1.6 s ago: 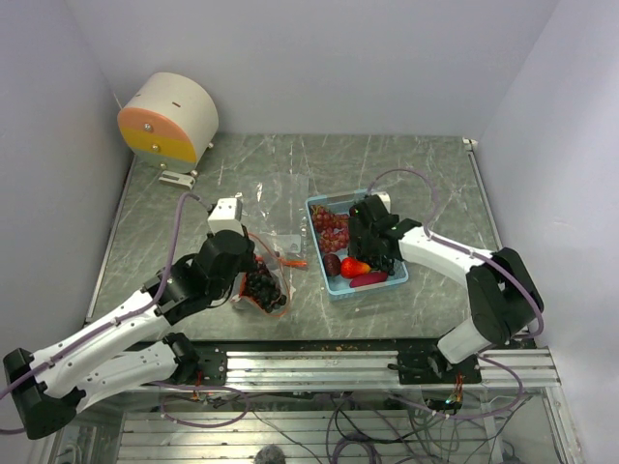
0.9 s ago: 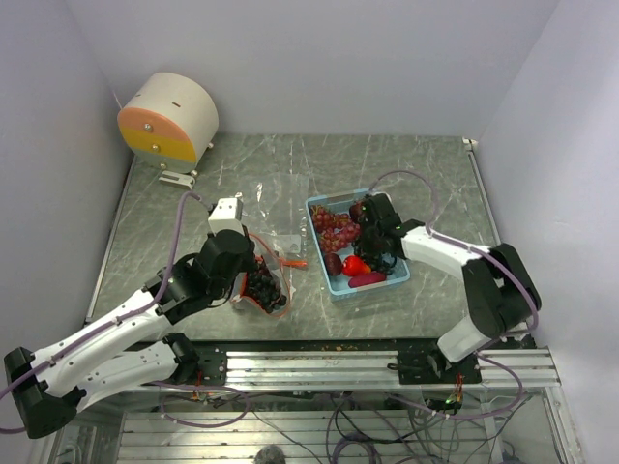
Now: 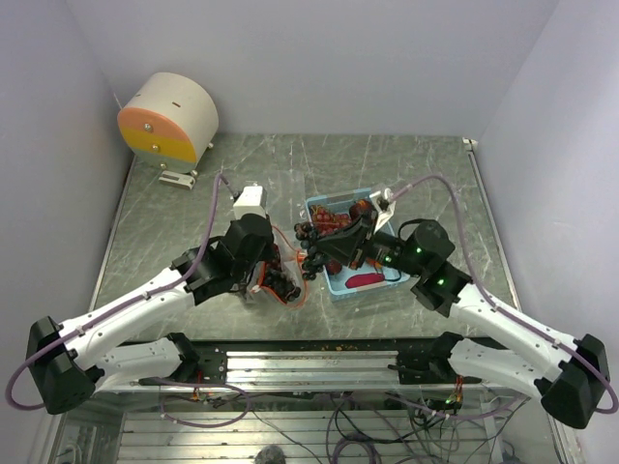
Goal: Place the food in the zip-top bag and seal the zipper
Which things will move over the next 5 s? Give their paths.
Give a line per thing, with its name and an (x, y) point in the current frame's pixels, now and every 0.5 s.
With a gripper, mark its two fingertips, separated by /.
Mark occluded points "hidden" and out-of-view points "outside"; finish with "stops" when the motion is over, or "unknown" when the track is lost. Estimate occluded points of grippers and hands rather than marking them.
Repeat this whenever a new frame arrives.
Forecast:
dark grape bunch: (309, 249) (298, 259) (286, 270) (282, 271) (280, 272) (279, 272) (278, 273) (275, 264) (273, 251) (272, 252) (274, 258)
zip-top bag with grapes: (274, 272) (275, 269) (277, 267) (277, 267) (277, 267) (277, 266) (277, 266) (273, 253) (268, 236) (268, 231) (271, 237)
robot's left gripper: (272, 234)/(273, 234) (269, 231)/(270, 231) (265, 236)/(266, 236) (264, 237)/(265, 237) (262, 237)/(262, 237) (254, 236)/(254, 236) (254, 241)/(255, 241) (241, 233)/(274, 241) (244, 248)/(271, 257) (262, 256)/(289, 266) (279, 259)/(290, 263)
robot's right gripper: (314, 240)/(314, 239) (282, 262)/(282, 262) (268, 258)/(287, 246) (293, 274)/(310, 267) (305, 280)/(308, 279) (283, 239)/(283, 239) (303, 258)/(303, 258) (301, 234)/(301, 234) (286, 209)/(286, 209) (278, 206)/(278, 206) (275, 206)/(275, 206)

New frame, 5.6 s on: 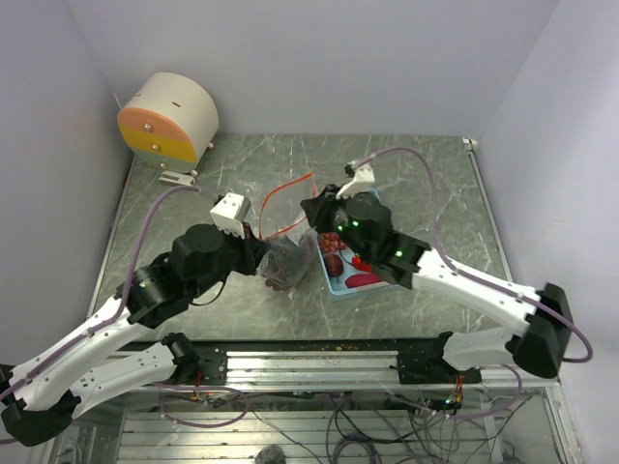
dark grape bunch: (283, 259) (275, 290) (273, 294) (275, 297) (274, 297) (274, 295) (274, 289) (276, 256) (279, 272) stops
zip-top bag with grapes: (287, 240) (286, 280) (284, 282) (282, 286) (284, 285) (283, 284) (285, 280) (292, 256) (291, 269) (294, 267) (297, 266)
robot's left gripper: (267, 242)/(269, 243) (271, 267)/(273, 268) (272, 271)/(274, 273) (272, 272)/(274, 274) (272, 273)/(273, 275) (270, 272)/(271, 274) (270, 266)/(272, 268) (229, 235)/(255, 259) (236, 230)/(260, 256) (258, 233)/(277, 258) (261, 235)/(275, 253)
robot's right gripper: (303, 200)/(308, 200) (285, 239)/(295, 208) (287, 282)/(280, 250) (279, 277)/(273, 246) (272, 270)/(264, 240) (285, 275)/(277, 252) (276, 262)/(276, 262) (285, 234)/(285, 234) (288, 242)/(288, 242) stops

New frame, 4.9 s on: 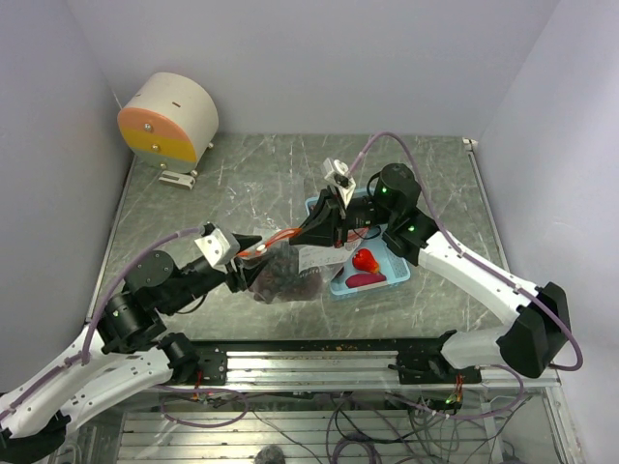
dark grape bunch: (281, 270) (281, 273) (262, 276) (263, 292) (257, 293) (257, 297) (255, 298) (253, 298) (245, 295) (227, 289) (220, 288)
zip-top bag with grapes: (297, 266) (299, 267) (284, 272) (279, 284) (274, 286) (274, 287) (271, 288) (269, 288) (260, 286) (238, 284) (233, 282)
robot's left gripper: (261, 235)/(275, 254) (274, 241)/(276, 244) (265, 249)/(266, 250) (269, 257)/(269, 258) (266, 264)/(266, 265) (264, 266)/(264, 267) (261, 269)/(262, 270) (259, 270)/(260, 271) (247, 266)/(247, 267) (218, 261)/(218, 262) (212, 262)/(213, 262)
robot's right gripper: (289, 240)/(289, 240) (289, 240)/(289, 240) (290, 242)/(289, 232) (265, 282)/(258, 263) (259, 266)/(257, 251) (255, 266)/(251, 251) (249, 266)/(246, 257) (247, 262)/(247, 261) (263, 256)/(262, 255) (289, 246)/(288, 245) (303, 238)/(302, 238)

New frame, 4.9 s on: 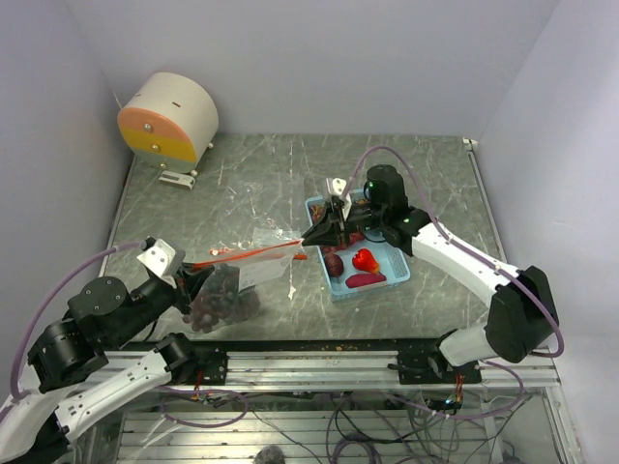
dark grape bunch: (221, 291) (208, 263) (188, 283) stops
zip-top bag with grapes: (235, 285) (215, 254) (185, 271) stops
robot's left gripper: (212, 262)/(212, 263) (189, 229)/(190, 229) (143, 226)/(171, 212) (151, 224)/(190, 210) (145, 229)/(184, 218) (154, 227)/(194, 220) (162, 228)/(201, 224) (163, 229)/(203, 226) (163, 229)/(203, 227) (163, 230)/(202, 228) (158, 233)/(197, 230)
robot's right gripper: (302, 240)/(302, 239) (300, 220)/(308, 196) (267, 242)/(281, 221) (253, 256)/(264, 233) (253, 244)/(256, 236) (260, 248)/(260, 248) (247, 213)/(260, 204) (265, 232)/(290, 218) (268, 232)/(287, 223) (279, 227)/(279, 227) (260, 254)/(260, 254)

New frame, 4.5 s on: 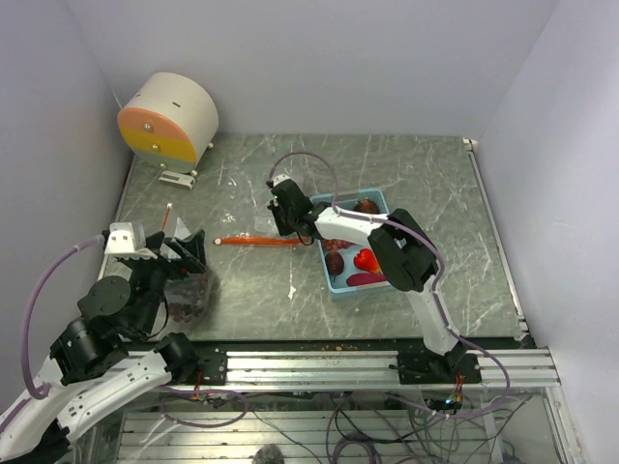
empty clear zip-top bag: (264, 203) (261, 216) (259, 225) (259, 225) (261, 215) (263, 204) (245, 209) (242, 218) (237, 232) (232, 246) (240, 246)
robot's left gripper: (162, 230)/(202, 228) (158, 233)/(197, 231) (154, 236)/(192, 234) (151, 237)/(189, 234) (150, 237)/(187, 235) (156, 235)/(194, 233) (193, 232)/(228, 235) (217, 219)/(249, 222) (218, 216)/(243, 217) (225, 214)/(246, 216) (253, 218)/(268, 222)
robot's right gripper: (278, 228)/(278, 228) (260, 254)/(260, 254) (239, 275)/(254, 257) (244, 266)/(254, 253) (254, 254)/(254, 254) (261, 221)/(261, 221) (260, 213)/(260, 213) (261, 223)/(261, 223) (257, 240)/(257, 240) (247, 258)/(247, 258) (246, 258)/(246, 258)

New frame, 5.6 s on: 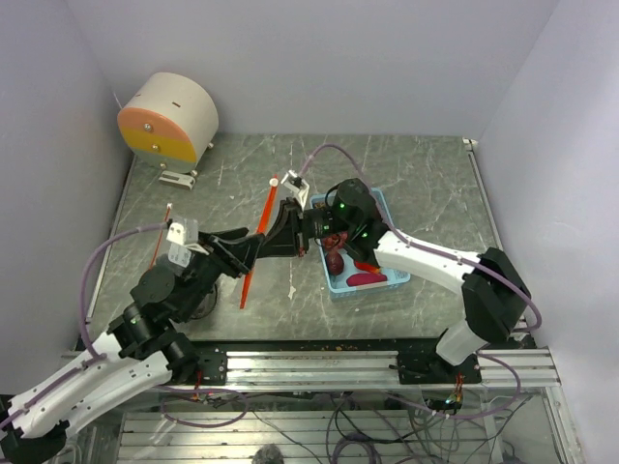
empty clear zip-top bag: (250, 246) (252, 248) (253, 254) (253, 261) (236, 259) (235, 258) (211, 253) (216, 269) (220, 272) (225, 274) (212, 268)
robot's left gripper: (246, 227)/(263, 232) (235, 224)/(262, 235) (253, 221)/(278, 230) (260, 222)/(277, 228) (260, 223)/(279, 230) (275, 230)/(275, 230) (230, 227)/(231, 227) (236, 231)/(237, 231) (239, 231)/(239, 231) (236, 229)/(236, 229) (233, 229)/(233, 229)
robot's right gripper: (254, 254)/(254, 254) (259, 256)/(259, 256) (257, 268)/(257, 268) (260, 274)/(260, 274) (260, 278)/(260, 278) (259, 276)/(259, 276) (262, 251)/(263, 247) (243, 272)/(247, 253) (234, 263)/(247, 248) (231, 258)/(243, 247) (229, 259)/(240, 250)

